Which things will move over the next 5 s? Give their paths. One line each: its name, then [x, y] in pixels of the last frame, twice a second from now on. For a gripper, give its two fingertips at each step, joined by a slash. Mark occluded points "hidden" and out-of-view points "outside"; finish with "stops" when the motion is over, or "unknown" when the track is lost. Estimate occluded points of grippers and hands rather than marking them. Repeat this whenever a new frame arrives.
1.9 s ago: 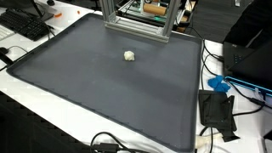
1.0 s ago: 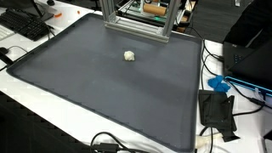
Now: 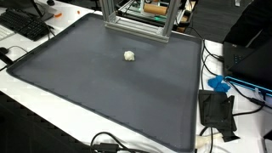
wooden roller with handle: [155, 8] [155, 8] [156, 7] [157, 7] [157, 7] [156, 5] [155, 2] [155, 1] [153, 4] [142, 22] [133, 37]

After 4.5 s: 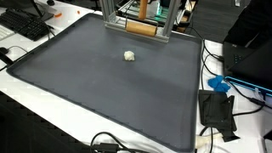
white dough: [129, 56] [129, 56] [129, 56] [129, 56] [128, 57] [128, 57] [128, 57] [129, 56] [128, 57] [126, 59] [125, 61]
wooden roller with handle: [142, 23] [132, 38] [132, 40] [129, 44] [126, 48] [126, 48] [127, 47] [129, 46] [130, 46] [128, 48] [125, 50]
black robot gripper: outside [127, 12]/[139, 14] [127, 14]/[139, 16] [123, 20]/[136, 23] [121, 25]/[134, 28] [121, 26]/[134, 29] [122, 26]/[135, 29] [124, 26]/[136, 29] [124, 27]/[136, 30] [124, 28]/[135, 32] [121, 29]/[131, 33]

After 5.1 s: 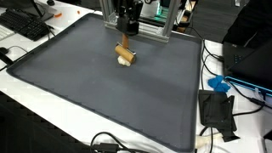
white dough: [125, 61] [124, 60] [125, 60] [130, 60] [131, 59] [132, 59] stops
wooden roller with handle: [125, 50] [121, 52] [114, 56] [120, 55] [126, 54] [130, 52] [132, 51] [133, 51] [136, 50] stops
black robot gripper: [121, 29]/[131, 34] [117, 31]/[126, 36] [113, 36]/[119, 41] [116, 35]/[124, 41] [122, 34]/[132, 39] [126, 31]/[138, 35] [127, 31]/[140, 34] [129, 31]/[142, 34] [131, 30]/[144, 33] [133, 29]/[146, 31] [133, 28]/[145, 30]

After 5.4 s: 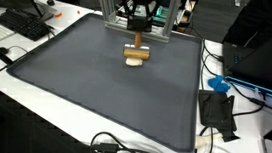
wooden roller with handle: [137, 50] [136, 51] [137, 52] [138, 53] [138, 55] [139, 56] [139, 56] [140, 57] [139, 54] [138, 52] [137, 49]
black robot gripper: [132, 28]/[145, 29] [131, 32]/[144, 31] [131, 33]/[144, 32] [132, 34]/[145, 33] [133, 35]/[146, 35] [133, 36]/[146, 36] [133, 37]/[146, 36] [134, 37]/[147, 37] [133, 35]/[146, 34] [132, 34]/[145, 32] [132, 32]/[144, 31]

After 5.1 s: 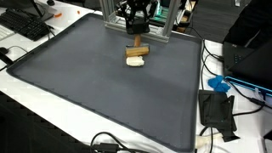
wooden roller with handle: [137, 48] [138, 49] [141, 51] [143, 57] [144, 59] [144, 58] [142, 54] [141, 52] [141, 51] [142, 57] [144, 63]
black robot gripper: [132, 31]/[144, 30] [133, 33]/[145, 31] [135, 34]/[147, 33] [137, 38]/[151, 37] [138, 39]/[151, 38] [138, 39]/[151, 38] [137, 36]/[150, 35] [136, 35]/[148, 34] [135, 34]/[148, 33] [137, 38]/[150, 37] [138, 43]/[152, 42]

